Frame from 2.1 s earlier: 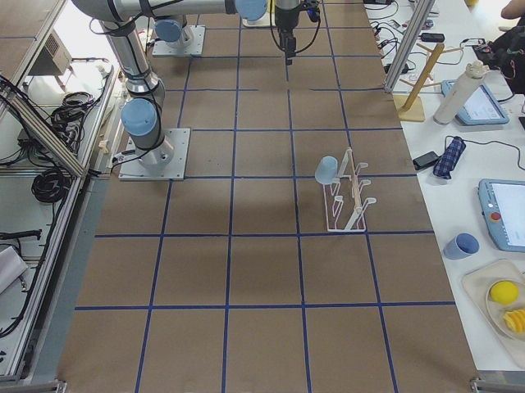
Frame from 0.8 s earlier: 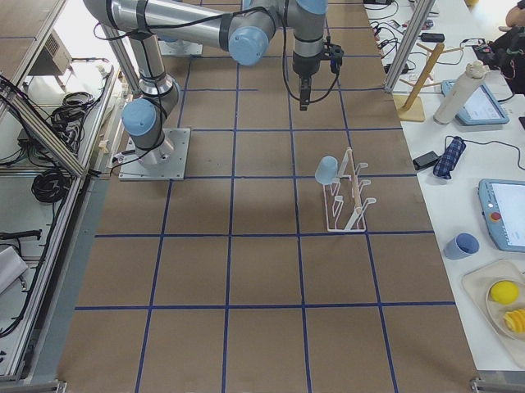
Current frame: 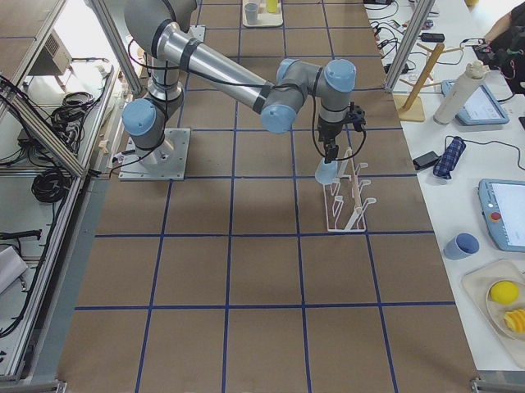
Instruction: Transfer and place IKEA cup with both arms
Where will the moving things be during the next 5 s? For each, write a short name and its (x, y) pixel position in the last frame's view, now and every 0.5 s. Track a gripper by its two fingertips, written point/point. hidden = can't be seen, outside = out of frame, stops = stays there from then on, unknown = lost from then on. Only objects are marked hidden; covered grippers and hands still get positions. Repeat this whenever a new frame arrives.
light blue cup: (326, 170) (326, 170) (326, 170) (326, 166) (325, 157) (324, 148) (323, 142) hidden hidden hidden hidden
robot's left gripper: outside/(267, 2) outside/(266, 5) outside/(265, 4) outside/(265, 4) outside/(265, 5) outside/(267, 6) (269, 2)/(272, 0) (274, 5)/outside (277, 9)/outside (277, 7)/outside (277, 7)/outside
robot's right gripper: (322, 142)/(328, 162) (325, 149)/(331, 169) (326, 154)/(332, 174) (327, 158)/(332, 177) (327, 161)/(331, 175) (331, 148)/(336, 162) (315, 117)/(320, 133) (297, 85)/(297, 103) (291, 54)/(285, 72) (295, 33)/(287, 51) (292, 19)/(284, 36)

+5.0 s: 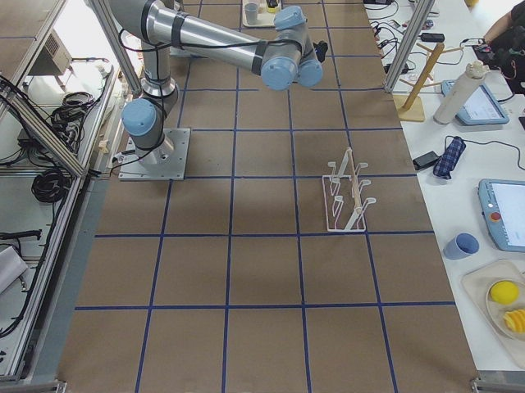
robot's left gripper: (277, 7)/outside (277, 6)/outside (277, 8)/outside (277, 7)/outside (277, 2)/outside outside outside outside outside (288, 5)/(288, 4) (292, 14)/(292, 14)
robot's right gripper: (291, 18)/(284, 35) (284, 8)/(277, 25) outside/(271, 14) outside/(271, 13) outside/(271, 13) outside/(271, 13) outside/(270, 15) outside/(273, 16) outside/(282, 24) (280, 26)/(278, 53) (281, 63)/(287, 87)

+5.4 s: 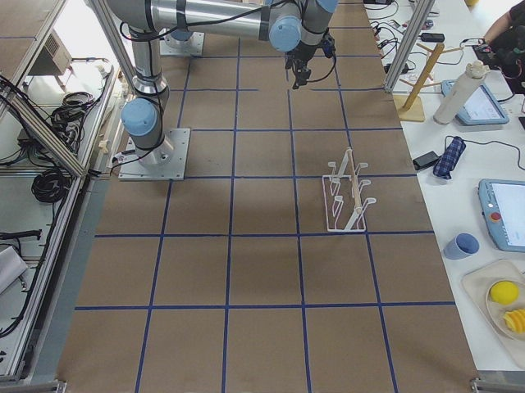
robot's left gripper: (280, 5)/(280, 5) (275, 2)/(275, 2) (276, 9)/(276, 9) (274, 13)/(274, 13) (271, 16)/(271, 17) (272, 12)/(270, 17) outside/(279, 4) outside outside outside outside
robot's right gripper: (288, 70)/(295, 88) (293, 58)/(296, 73) (292, 49)/(293, 64) (287, 45)/(287, 61) stops

